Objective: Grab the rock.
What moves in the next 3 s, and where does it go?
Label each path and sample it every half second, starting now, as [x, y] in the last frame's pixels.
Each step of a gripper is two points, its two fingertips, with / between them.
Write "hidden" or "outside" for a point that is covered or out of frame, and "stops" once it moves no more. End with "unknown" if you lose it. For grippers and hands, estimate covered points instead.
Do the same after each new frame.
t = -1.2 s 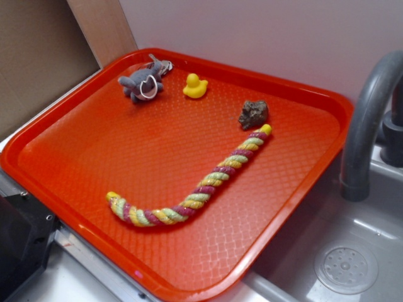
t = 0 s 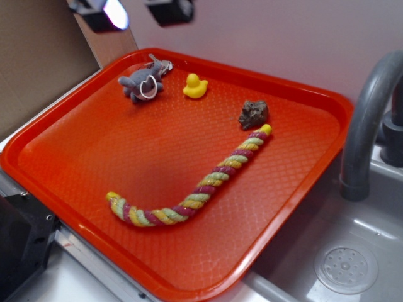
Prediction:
dark grey-brown rock: [254, 114] [254, 114] [254, 114] [254, 114] [257, 113] [255, 111] [232, 104]
robot's right gripper: [123, 27]/[173, 19] [180, 59]/[234, 56] [209, 78]/[261, 78] [218, 95]/[268, 97] [234, 106]/[281, 108] [245, 108]/[278, 112] [207, 73]/[238, 82]

